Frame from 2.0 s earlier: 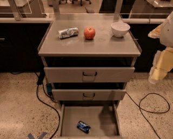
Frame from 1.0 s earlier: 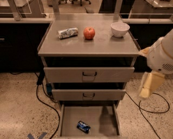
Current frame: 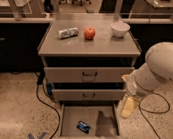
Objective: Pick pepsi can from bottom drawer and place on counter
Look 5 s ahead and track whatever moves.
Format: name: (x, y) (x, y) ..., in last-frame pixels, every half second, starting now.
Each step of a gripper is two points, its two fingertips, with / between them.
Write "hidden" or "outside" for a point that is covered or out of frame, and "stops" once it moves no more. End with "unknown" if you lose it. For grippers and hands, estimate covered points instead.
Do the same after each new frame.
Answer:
robot gripper: (123, 117)/(122, 77) (117, 130)/(118, 90) (113, 137)/(113, 103) (109, 138)/(109, 111) (108, 138)/(109, 112) (103, 138)/(104, 111) (99, 138)/(98, 110) (94, 138)/(94, 110) (91, 138)/(92, 111) (89, 138)/(89, 111) (86, 137)/(87, 110)

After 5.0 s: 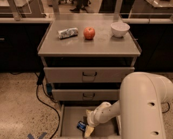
robot gripper: (86, 137)/(87, 110) (85, 137)/(84, 112) (79, 138)/(78, 115) (79, 138)/(78, 115) (79, 137)/(76, 114) (78, 137)/(75, 113) (79, 138)/(76, 114) (79, 136)/(76, 113) stops

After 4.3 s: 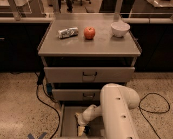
blue pepsi can: (84, 128) (84, 128) (84, 128) (84, 128) (84, 128) (84, 128) (84, 128) (85, 124) (85, 124) hidden hidden
robot gripper: (79, 135)/(76, 113) (80, 136)/(76, 113) (80, 136)/(76, 114) (80, 136)/(76, 114) (81, 136)/(77, 113) (81, 135)/(77, 113) (81, 134)/(77, 112) (80, 128)/(76, 108) (80, 127)/(76, 106) (82, 123)/(77, 104) (83, 120)/(79, 103)

